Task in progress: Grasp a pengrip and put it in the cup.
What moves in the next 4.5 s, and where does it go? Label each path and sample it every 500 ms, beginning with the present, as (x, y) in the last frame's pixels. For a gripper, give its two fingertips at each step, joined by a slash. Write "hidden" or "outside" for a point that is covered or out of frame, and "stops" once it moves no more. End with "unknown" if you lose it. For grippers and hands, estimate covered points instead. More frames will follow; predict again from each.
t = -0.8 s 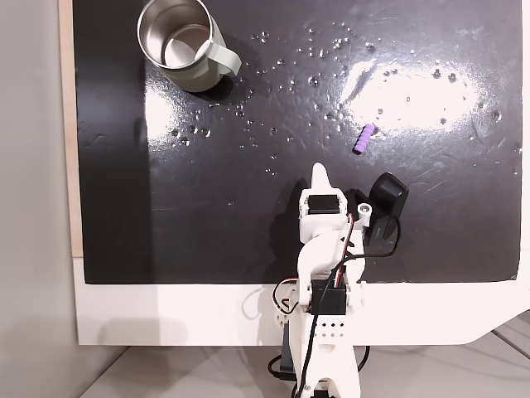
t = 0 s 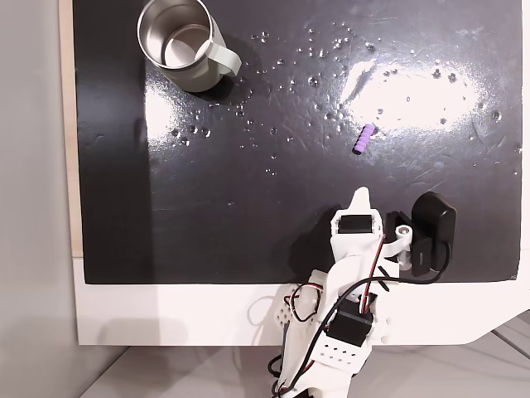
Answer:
gripper: (367, 199)/(367, 199) (393, 207)/(393, 206) (396, 194)/(395, 193) (399, 174)/(397, 172) (386, 148)/(364, 129) (372, 150)/(347, 130) (368, 147)/(364, 144) (373, 121)/(373, 120) (305, 87)/(304, 86) (205, 52)/(204, 51)

